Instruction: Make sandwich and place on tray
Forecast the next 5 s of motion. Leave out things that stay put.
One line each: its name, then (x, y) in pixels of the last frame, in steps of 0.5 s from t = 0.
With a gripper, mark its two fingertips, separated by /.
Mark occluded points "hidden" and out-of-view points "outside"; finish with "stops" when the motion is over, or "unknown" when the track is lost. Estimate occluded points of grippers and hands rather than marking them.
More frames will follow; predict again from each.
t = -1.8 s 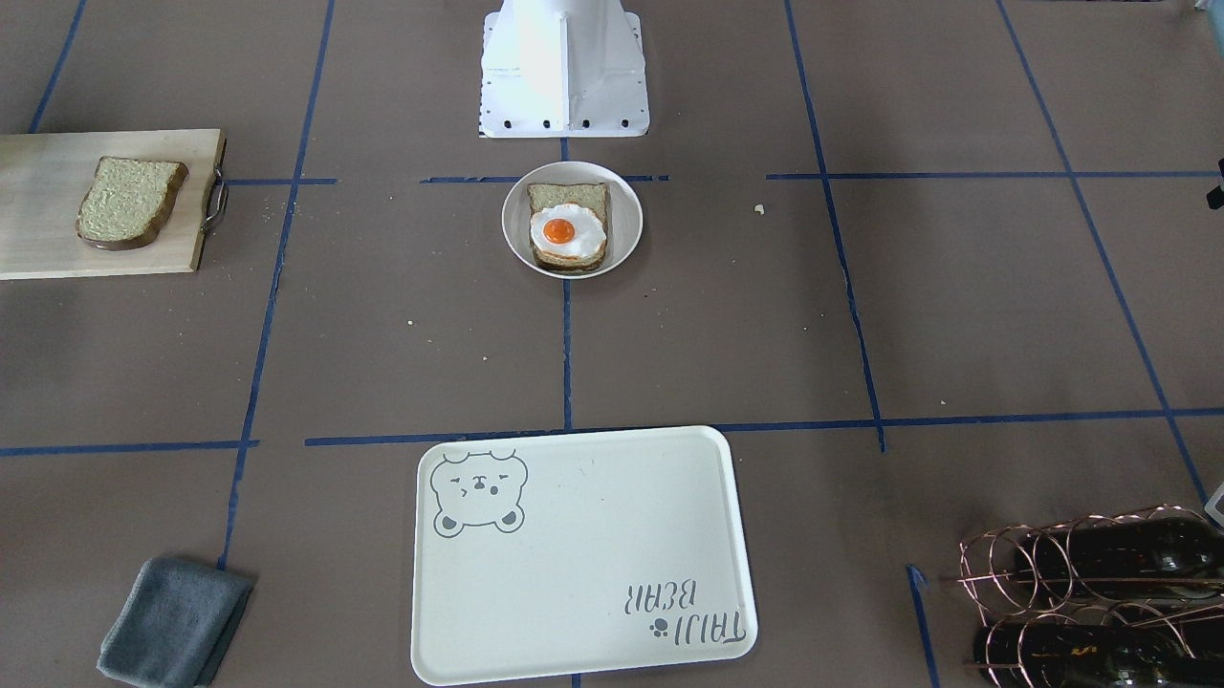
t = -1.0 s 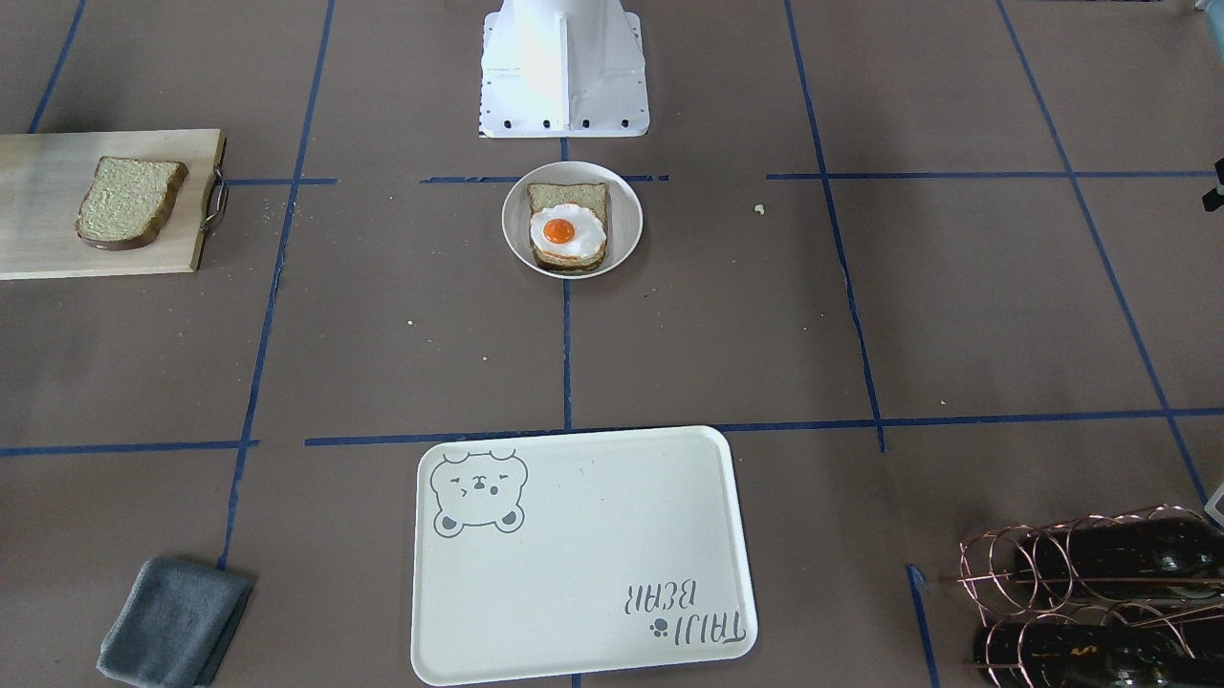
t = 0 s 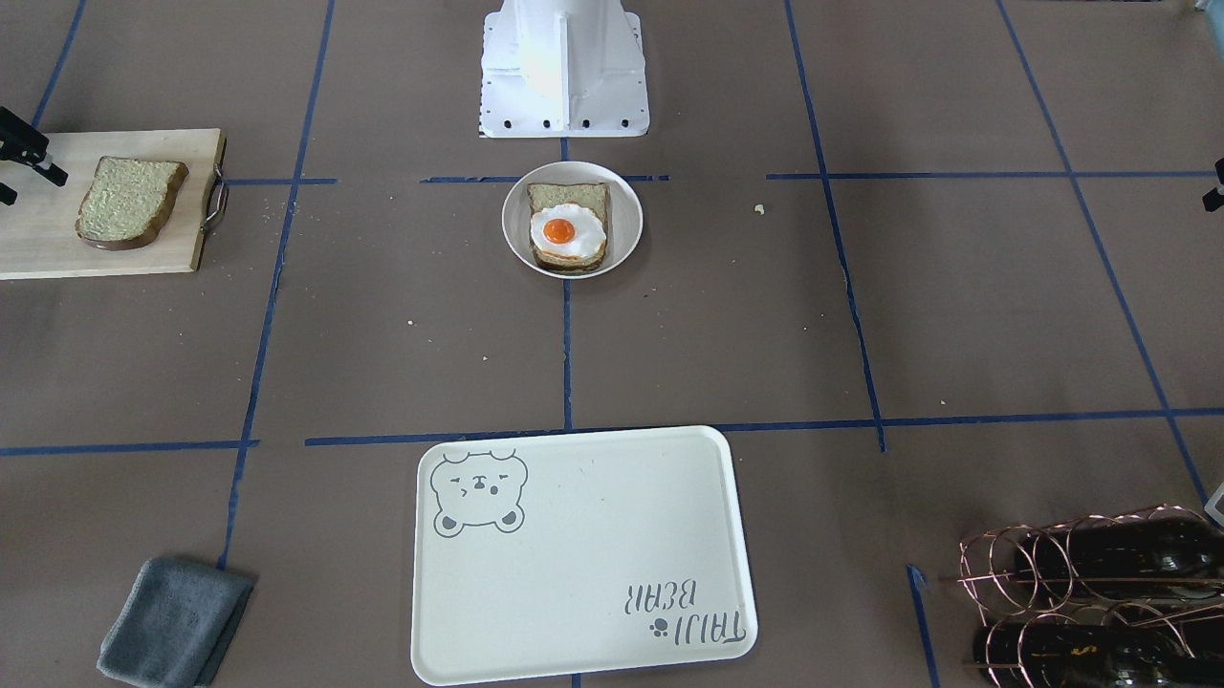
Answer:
plain bread slice: (130, 201) (130, 201) (131, 201) (133, 201) (139, 200) (164, 194) (247, 201) (398, 221) (474, 220) (531, 213) (570, 209)
robot's right gripper: (71, 189)/(24, 206) (102, 206)/(61, 220) (109, 207)/(72, 220) (107, 211)/(83, 220) (100, 213)/(96, 214) (113, 199)/(110, 200) (177, 220)/(175, 222) (352, 242)/(350, 243) (490, 234)/(488, 235) (534, 224)/(532, 225) (537, 223)/(529, 228)

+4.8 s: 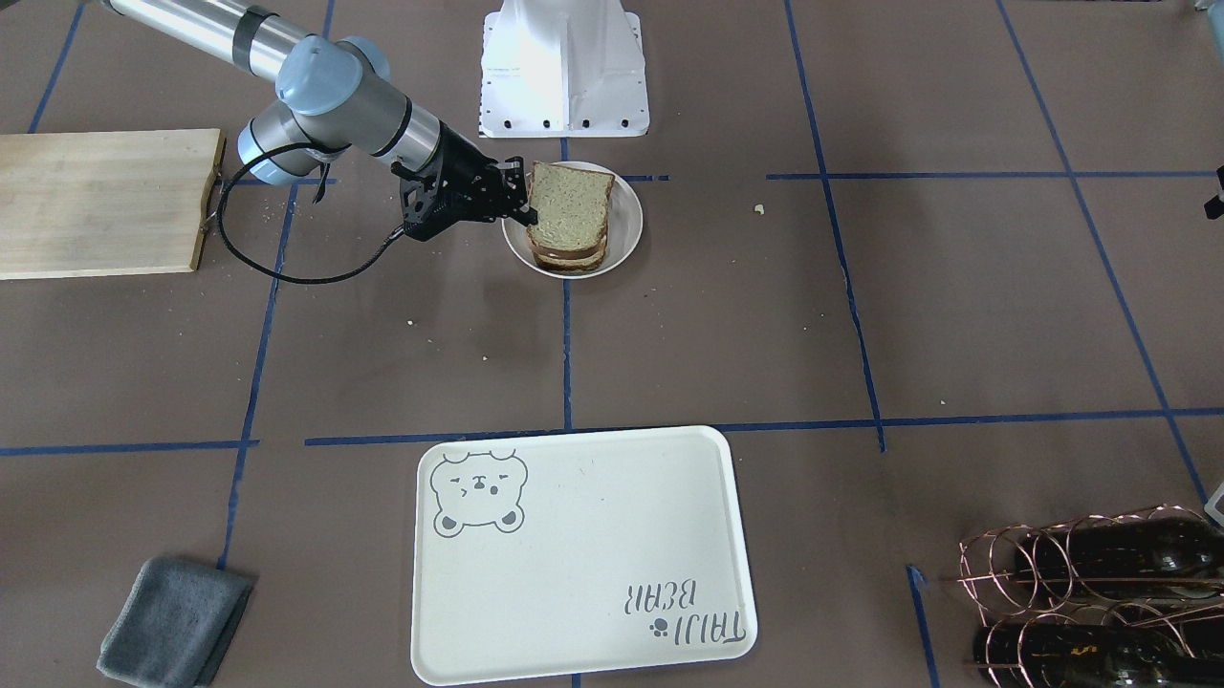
robot's left gripper: outside/(1220, 222) outside/(1220, 222) outside/(1222, 226) outside/(1219, 258) (1140, 304)/(1068, 260) (919, 301)/(852, 270) (745, 254)/(684, 241) (674, 235)/(625, 233) (651, 234)/(617, 233) (632, 235)/(628, 235) (628, 232)/(624, 231)
robot's right gripper: (535, 224)/(532, 226) (530, 232)/(497, 248) (441, 297)/(383, 311) (233, 364)/(156, 383) outside outside stops

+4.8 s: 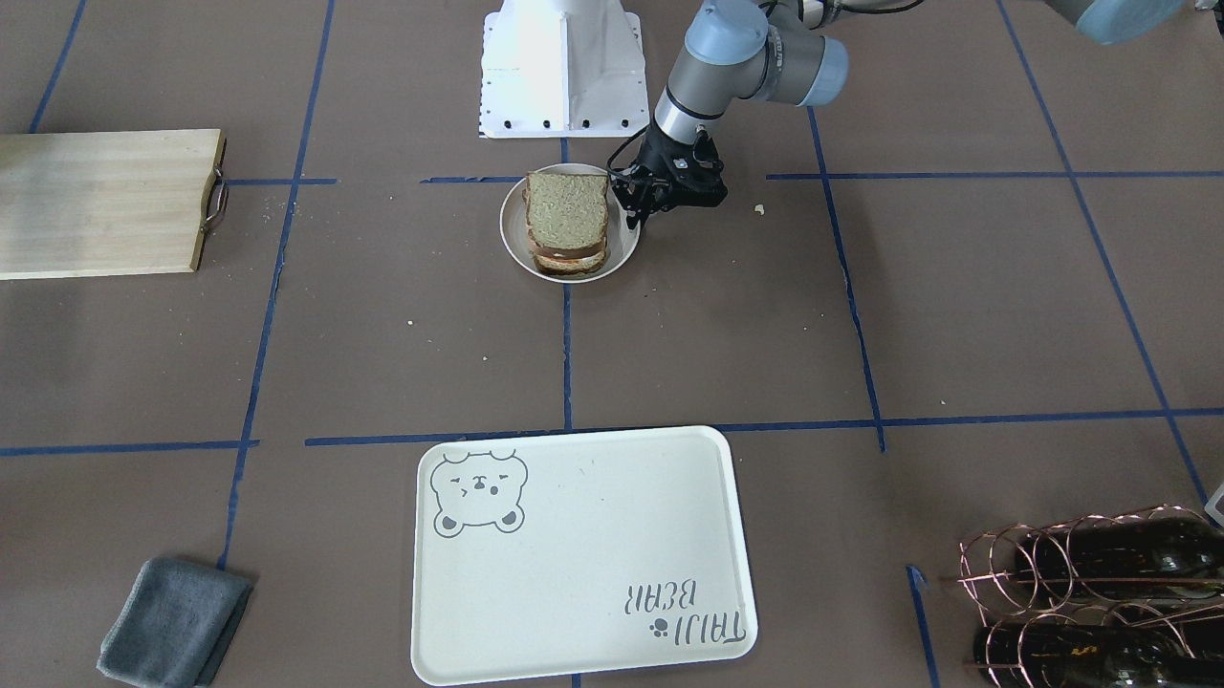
plain bread slice: (566, 214) (563, 240) (567, 343) (572, 455) (571, 517) (570, 558) stops
round white plate: (568, 224) (570, 248) (576, 350) (583, 461) (582, 522) (581, 564) stops
bread slice with fried egg: (568, 229) (570, 257) (575, 360) (581, 473) (578, 529) (576, 568) stops
robot's left gripper: (628, 229)/(624, 229) (644, 257)/(640, 256) (669, 343)/(666, 343) (658, 477)/(655, 478) (649, 547)/(646, 547) (661, 553)/(645, 556) (712, 527)/(643, 530) (855, 393)/(778, 377) (1108, 308)/(1025, 286) outside/(1152, 221) outside/(1206, 187)

